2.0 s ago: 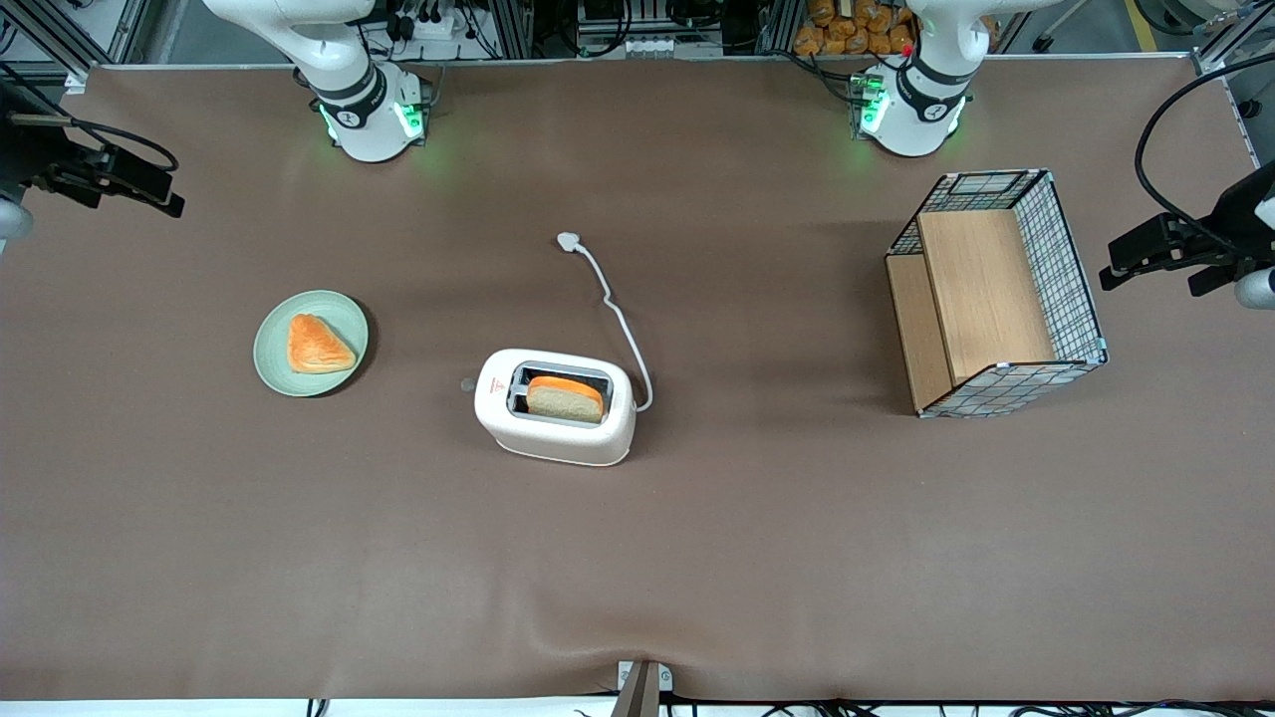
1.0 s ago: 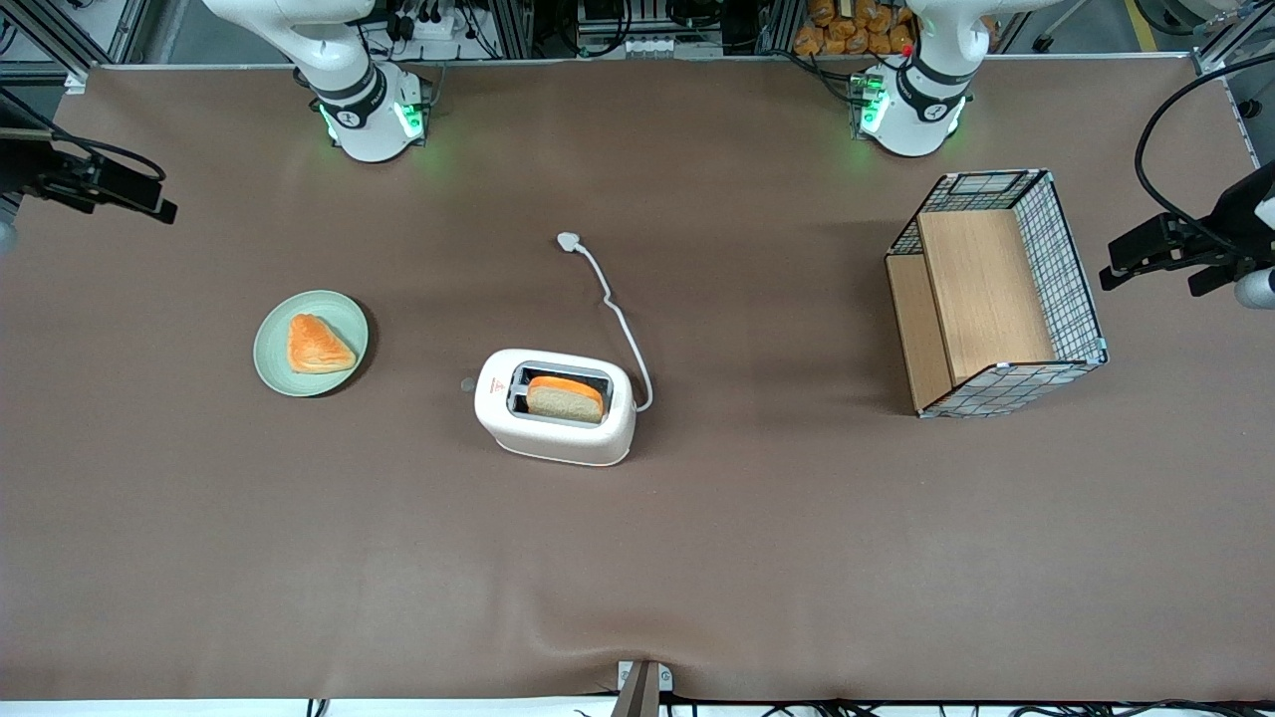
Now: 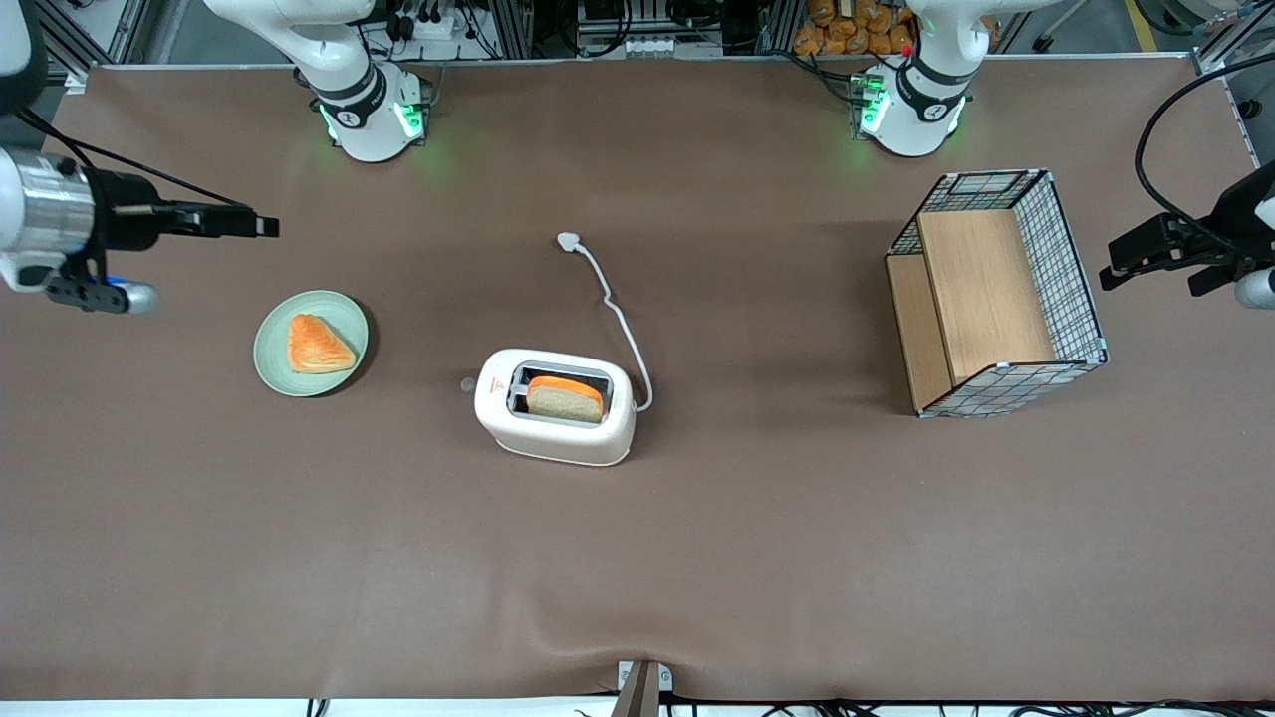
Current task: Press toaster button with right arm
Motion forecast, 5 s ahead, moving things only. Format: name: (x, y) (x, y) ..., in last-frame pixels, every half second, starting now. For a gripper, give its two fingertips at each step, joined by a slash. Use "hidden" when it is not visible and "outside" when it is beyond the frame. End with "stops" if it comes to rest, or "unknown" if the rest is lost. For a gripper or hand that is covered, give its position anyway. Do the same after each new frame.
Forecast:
gripper: (228, 223)/(279, 227) (319, 251)/(334, 254) (381, 290)/(382, 290) (456, 316)/(457, 316) (468, 334)/(469, 334) (466, 349)/(467, 349) (464, 366)/(464, 366) (464, 377)/(464, 376) stops

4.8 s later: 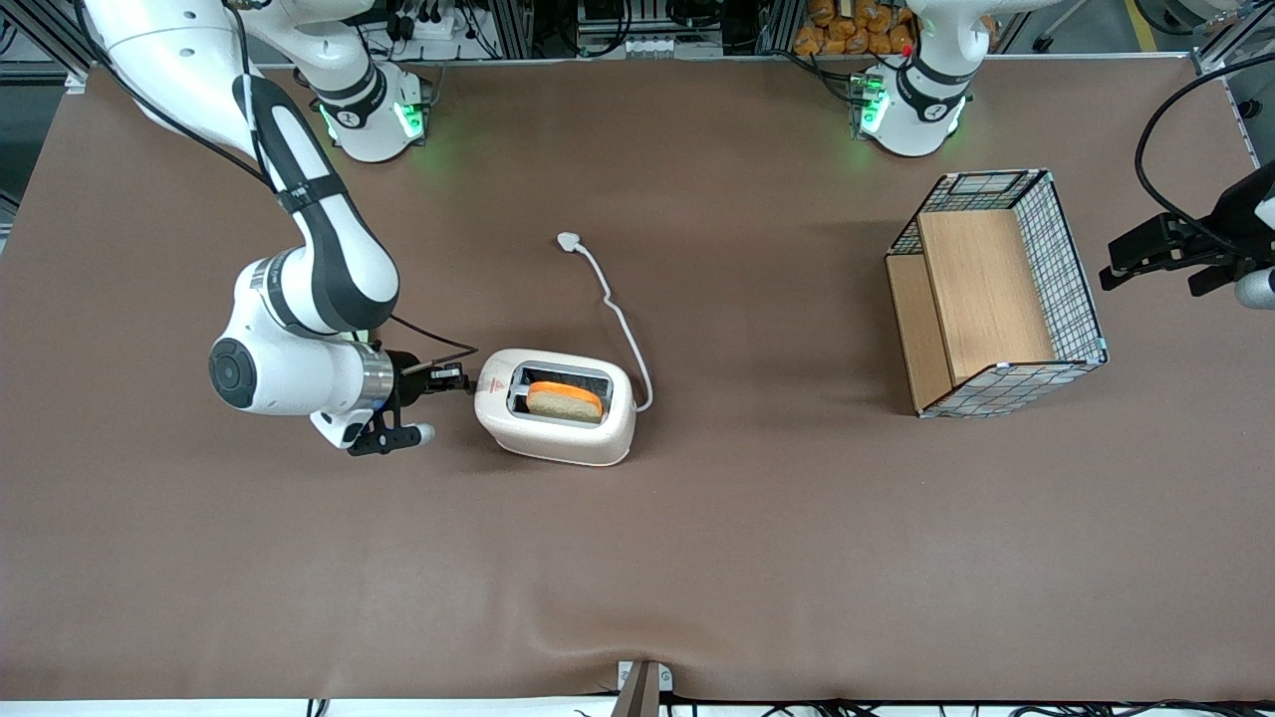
gripper: (465, 382)/(466, 382) (470, 386)/(471, 385) (473, 388)/(473, 388) (474, 389)/(474, 389) (474, 389)/(475, 389) (474, 389)/(475, 389) (474, 389)/(475, 389) (458, 401)/(464, 399) (407, 415)/(423, 412) (352, 419)/(389, 410) (307, 419)/(347, 406)

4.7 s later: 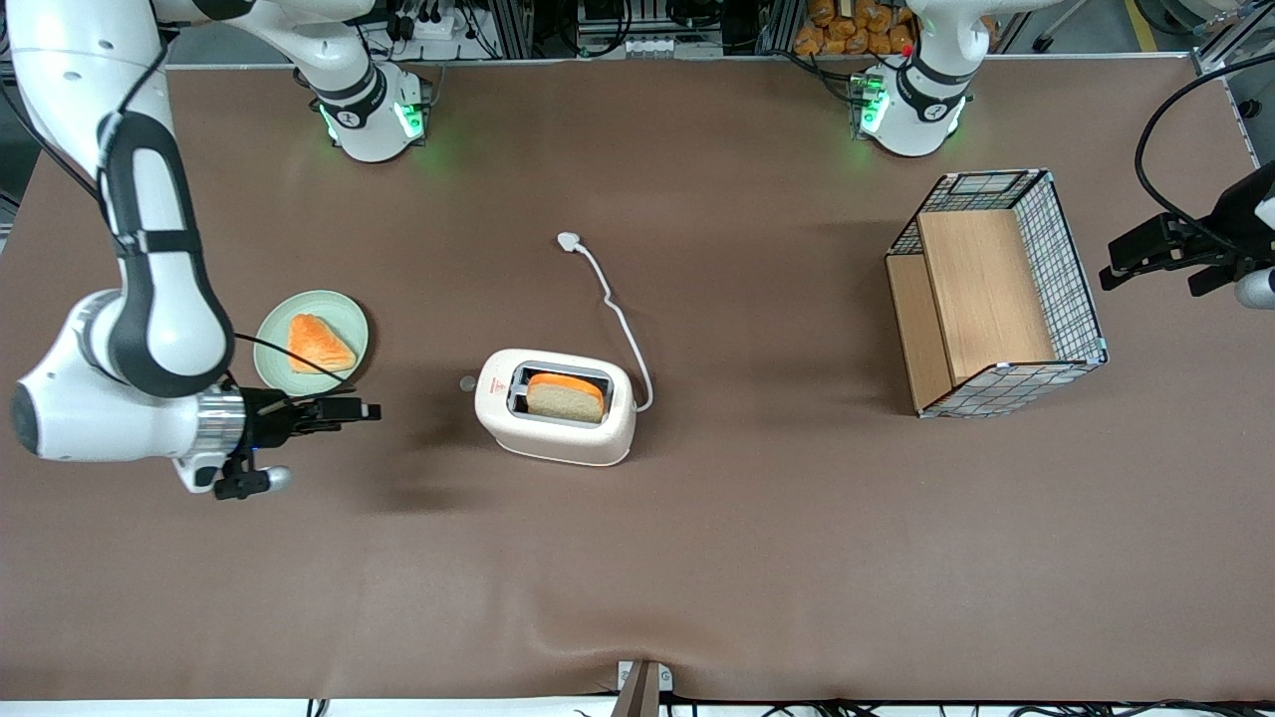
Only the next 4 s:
gripper: (342, 423)/(380, 412) (227, 389)/(275, 377) (113, 287)/(183, 284) (93, 255)/(169, 261) (46, 253)/(120, 264) (54, 245)/(126, 259) (40, 242)/(116, 257) (33, 227)/(114, 238) (34, 228)/(116, 233)

